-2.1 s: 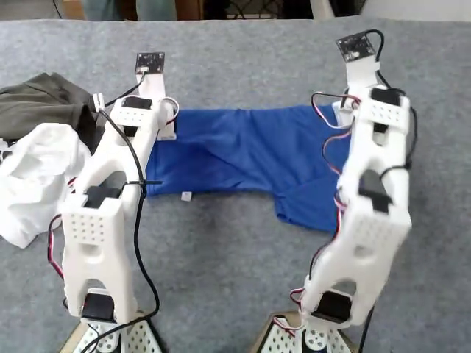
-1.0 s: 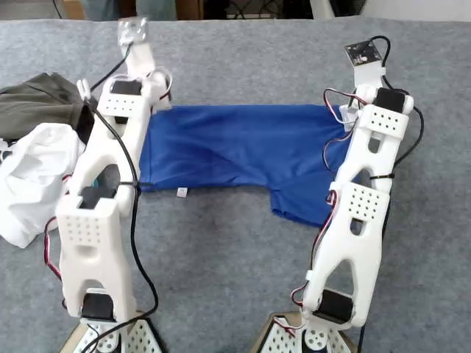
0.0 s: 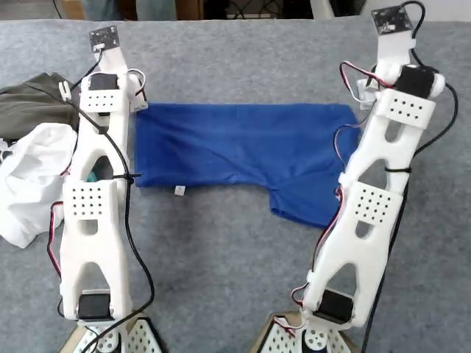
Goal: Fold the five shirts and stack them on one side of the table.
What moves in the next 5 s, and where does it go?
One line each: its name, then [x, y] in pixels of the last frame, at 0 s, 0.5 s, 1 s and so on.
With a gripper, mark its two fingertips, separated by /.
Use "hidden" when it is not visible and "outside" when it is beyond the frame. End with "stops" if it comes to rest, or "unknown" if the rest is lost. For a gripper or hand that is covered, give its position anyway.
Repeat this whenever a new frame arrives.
blue shirt: [256, 152] [256, 152] [256, 152] [256, 152] [256, 152] [253, 149] [251, 146] [248, 144] stops
left gripper: [132, 111]/[140, 109] [121, 110]/[131, 107] [121, 110]/[131, 107] [121, 110]/[131, 107] [113, 111]/[123, 107] [113, 111]/[123, 107] [113, 111]/[123, 107] [113, 111]/[123, 107] [113, 111]/[123, 107] [113, 111]/[123, 107] [110, 118]/[130, 112]
right gripper: [361, 110]/[372, 110] [378, 109]/[387, 103] [361, 175]/[369, 165] [313, 226]/[313, 211] [305, 232]/[306, 217] [307, 209]/[308, 199] [310, 186]/[311, 180] [305, 158]/[307, 153] [299, 129]/[302, 124] [322, 121]/[332, 114] [381, 118]/[392, 125]

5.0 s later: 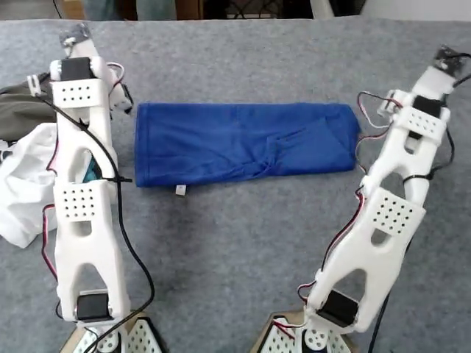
blue shirt: [245, 142] [245, 142] [245, 142] [241, 142] [226, 140] [253, 140] [266, 140] [271, 139] [276, 138] stops
left gripper: [110, 118]/[130, 112] [118, 128]/[140, 124] [126, 138]/[150, 136] [134, 145]/[150, 144] [137, 128]/[144, 128] [215, 121]/[220, 122] [254, 121]/[268, 121] [279, 121]/[303, 120] [276, 106]/[306, 104] [173, 101]/[185, 97] [153, 101]/[160, 97]
right gripper: [381, 118]/[392, 125] [386, 116]/[397, 123] [391, 113]/[402, 120] [394, 111]/[405, 119] [403, 112]/[413, 121] [407, 113]/[417, 122] [414, 114]/[424, 123] [423, 115]/[433, 124] [431, 115]/[439, 125] [371, 99]/[384, 101] [293, 115]/[305, 110]

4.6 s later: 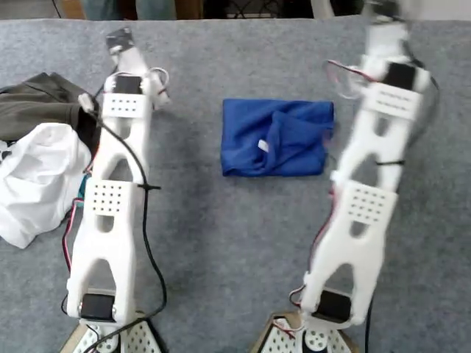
left gripper: [152, 103]/[160, 99] [154, 101]/[160, 97] [154, 101]/[160, 96] [154, 101]/[160, 96] [177, 104]/[185, 101] [207, 108]/[217, 106] [236, 112]/[248, 111] [228, 116]/[238, 116] [184, 98]/[196, 98] [141, 105]/[153, 104] [99, 120]/[111, 118]
right gripper: [356, 95]/[370, 95] [277, 121]/[289, 114] [275, 140]/[282, 135] [296, 142]/[302, 138] [320, 153]/[331, 146] [344, 166]/[361, 156] [368, 180]/[392, 166] [358, 168]/[386, 155] [324, 152]/[353, 148] [311, 153]/[342, 157] [304, 158]/[338, 170]

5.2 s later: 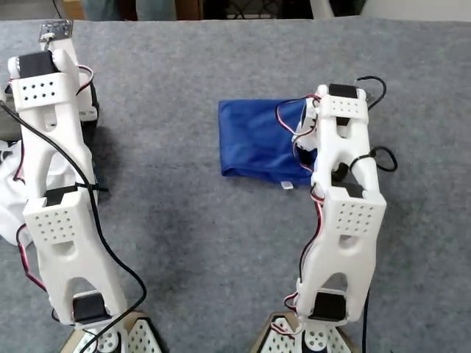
blue shirt: [277, 140] [276, 140] [295, 135] [334, 135] [361, 139] stops
dark olive shirt: [49, 111] [49, 111] [49, 111] [49, 111] [49, 111] [48, 112] [47, 113] [62, 105] [144, 121] [255, 252] [252, 253]
white shirt: [38, 180] [38, 180] [38, 180] [38, 180] [38, 180] [38, 182] [39, 186] [39, 178] [40, 169] stops
left gripper: [82, 126]/[94, 124] [79, 121]/[93, 118] [67, 120]/[84, 117] [65, 118]/[83, 115] [69, 118]/[88, 114] outside outside outside [138, 124]/[147, 124] [182, 240]/[196, 244] [74, 180]/[113, 167]
right gripper: [302, 160]/[336, 176] [304, 160]/[318, 166] [330, 148]/[336, 151] [372, 146]/[377, 150] [406, 149]/[413, 154] [414, 131]/[426, 139] [414, 99]/[428, 108] [413, 95]/[428, 104] [417, 94]/[432, 102] [399, 105]/[414, 113] [283, 161]/[301, 161]

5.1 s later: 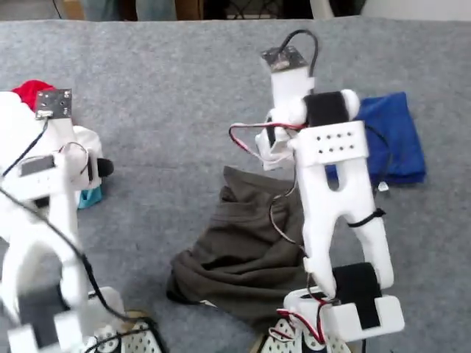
white shirt: [40, 168] [26, 170] [13, 171] [2, 173] hidden [11, 158] stops
teal shirt: [85, 185] [61, 175] [36, 165] [17, 157] stops
red shirt: [39, 108] [30, 112] [22, 115] [15, 118] stops
left gripper: [74, 180]/[113, 167] outside outside outside outside outside outside outside outside outside [18, 207]/[56, 185]
right gripper: [269, 175]/[286, 172] [259, 189]/[274, 185] [248, 202]/[262, 199] [234, 208]/[246, 204] [207, 198]/[218, 192] [211, 233]/[223, 225] [214, 247]/[226, 239] [205, 232]/[216, 224] [210, 209]/[222, 202] [216, 186]/[228, 180] [222, 163]/[234, 158]

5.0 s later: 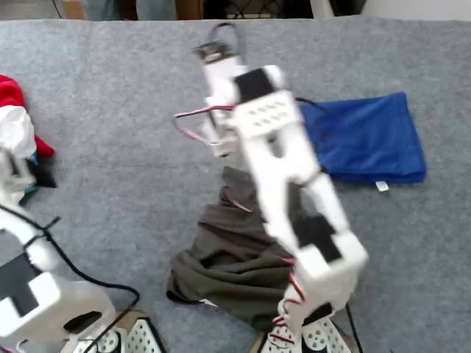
dark olive shirt: [252, 253] [252, 253] [252, 253] [252, 253] [252, 253] [252, 253] [252, 253] [250, 249] [211, 205] [172, 178] [154, 179]
left gripper: [18, 207]/[56, 185] [146, 178]/[190, 177] [247, 210]/[269, 219] [261, 205]/[276, 208] [268, 208]/[281, 210] [274, 211]/[285, 213] [281, 214]/[288, 215] [268, 184]/[273, 185] [172, 119]/[177, 118] [90, 118]/[95, 115] [57, 155]/[62, 152]
right gripper: [222, 163]/[234, 158] [338, 185]/[350, 189] [398, 212]/[408, 218] [402, 221]/[412, 227] [401, 221]/[411, 227] [400, 221]/[410, 227] [399, 221]/[409, 227] [397, 220]/[407, 226] [342, 209]/[354, 213] [264, 207]/[275, 205] [208, 214]/[216, 206]

